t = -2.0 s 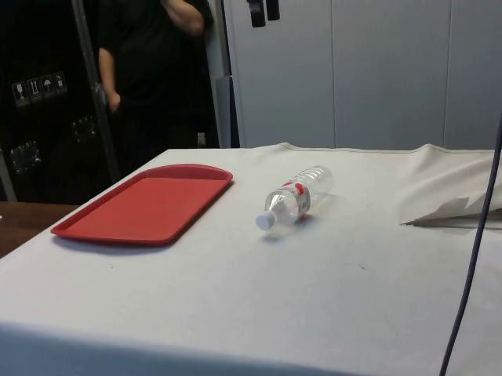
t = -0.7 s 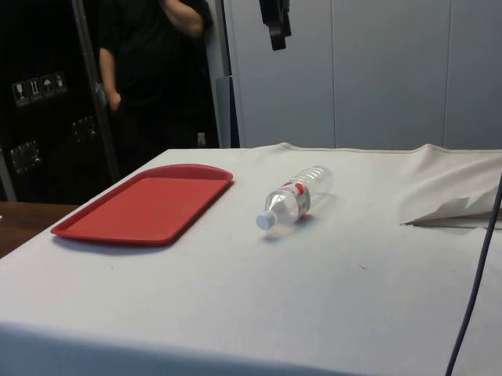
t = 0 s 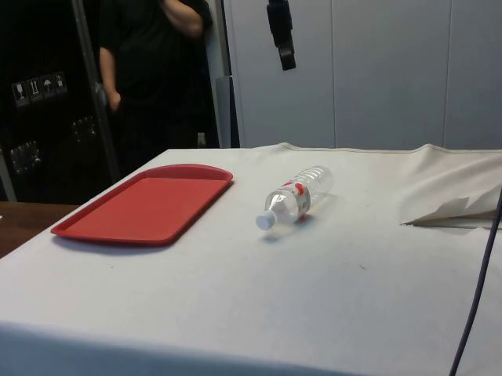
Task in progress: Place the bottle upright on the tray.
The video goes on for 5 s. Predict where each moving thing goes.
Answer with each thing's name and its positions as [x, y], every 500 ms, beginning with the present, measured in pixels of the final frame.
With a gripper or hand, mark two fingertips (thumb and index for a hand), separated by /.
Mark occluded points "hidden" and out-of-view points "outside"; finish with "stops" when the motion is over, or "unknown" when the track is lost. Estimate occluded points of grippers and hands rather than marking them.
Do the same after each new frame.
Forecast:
black robot gripper: [289, 69]/[287, 54] [292, 80]/[285, 66] [294, 92]/[282, 78] [295, 103]/[280, 89] [297, 115]/[277, 99] [297, 124]/[275, 109] [298, 132]/[273, 118] [300, 140]/[272, 126] [302, 148]/[271, 135] [304, 156]/[271, 143] [307, 163]/[272, 150]

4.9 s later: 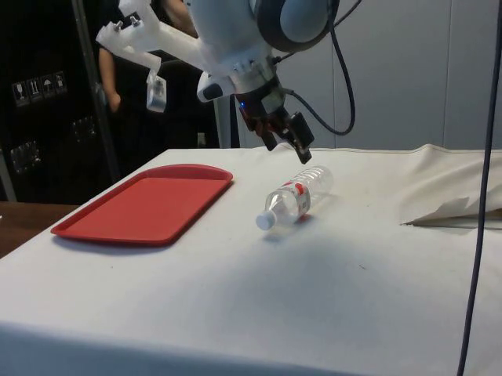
black robot gripper: [307, 161]/[272, 149] [310, 167]/[273, 156] [311, 171]/[272, 160] [313, 174]/[272, 164] [309, 182]/[268, 172] [311, 188]/[271, 178] [310, 193]/[270, 182] [310, 197]/[269, 187] [312, 198]/[270, 189] [313, 198]/[273, 189] [316, 200]/[275, 191]
bystander's hand: [118, 103]/[114, 111] [118, 103]/[114, 111] [118, 103]/[114, 111] [118, 103]/[114, 111] [118, 103]/[114, 111] [118, 103]/[114, 112] [118, 103]/[113, 112] [112, 85]/[107, 93] [89, 32]/[79, 38] outside outside

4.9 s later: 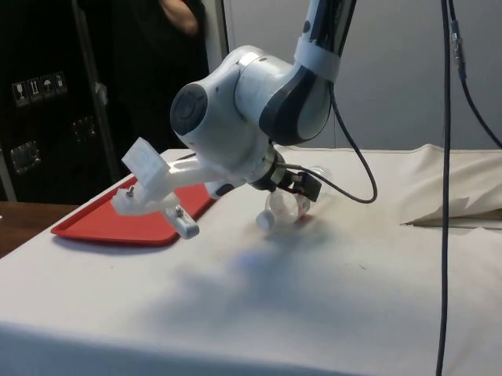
clear plastic water bottle: [297, 197] [297, 197] [297, 197] [298, 196] [298, 194] [296, 187] [289, 172] [282, 157] [277, 143] [272, 131] [267, 125]
black robot gripper: [315, 200]/[275, 191] [317, 200]/[277, 192] [317, 201]/[277, 194] [316, 202]/[280, 195] [314, 203]/[283, 195] [310, 197]/[282, 190] [302, 183]/[274, 176] [294, 167]/[267, 161] [289, 154]/[263, 148] [285, 142]/[259, 138] [279, 136]/[255, 132]

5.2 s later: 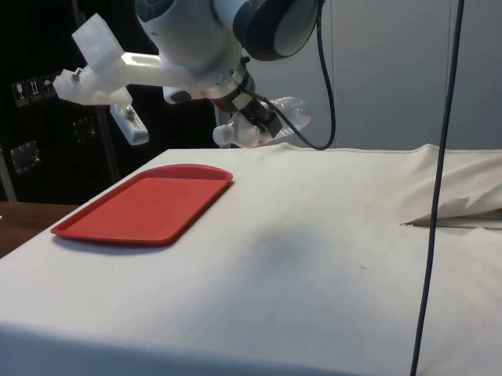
clear plastic water bottle: [264, 123] [258, 121] [254, 118] [250, 116] [244, 119] [237, 119] [232, 119] [227, 119] [221, 118] [215, 117] [204, 114]
black robot gripper: [277, 135]/[253, 131] [269, 132]/[249, 128] [264, 130]/[246, 126] [259, 129]/[243, 125] [250, 133]/[237, 127] [241, 132]/[232, 126] [234, 132]/[227, 126] [227, 131]/[223, 125] [220, 130]/[218, 124] [212, 128]/[212, 122] [197, 125]/[202, 119]

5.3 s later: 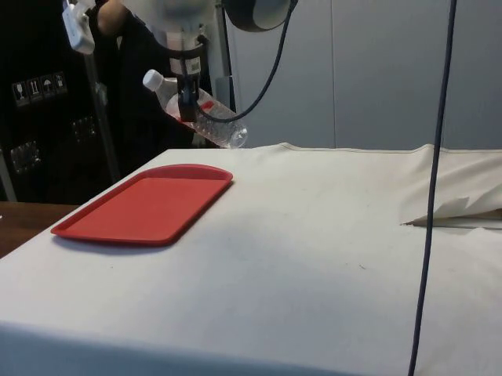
clear plastic water bottle: [197, 112] [186, 110] [172, 110] [161, 114] [154, 117] [148, 121] [145, 125] [141, 126] [137, 128] [136, 136] [136, 144]
black robot gripper: [188, 122]/[195, 117] [173, 120]/[184, 116] [156, 120]/[170, 117] [143, 121]/[160, 118] [134, 122]/[154, 120] [127, 124]/[149, 123] [124, 127]/[147, 126] [121, 126]/[145, 125] [118, 126]/[144, 126] [119, 132]/[145, 132] [121, 140]/[146, 140]

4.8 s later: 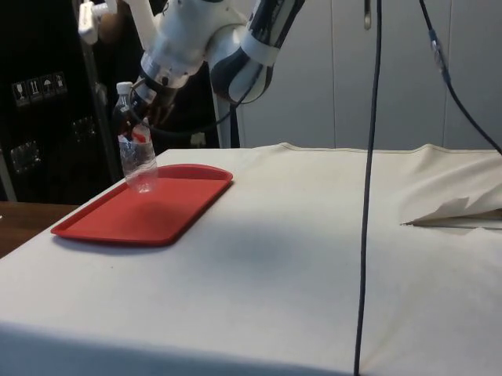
clear plastic water bottle: [136, 140] [135, 146] [135, 147] [137, 150] [138, 153] [136, 154] [133, 154] [125, 154] [119, 156] stops
black robot gripper: [120, 136]/[146, 136] [121, 142]/[146, 142] [120, 143]/[146, 143] [121, 146]/[148, 146] [122, 149]/[148, 149] [121, 150]/[149, 150] [118, 152]/[150, 150] [113, 154]/[153, 151] [113, 158]/[152, 154] [112, 157]/[151, 152] [110, 154]/[149, 150]

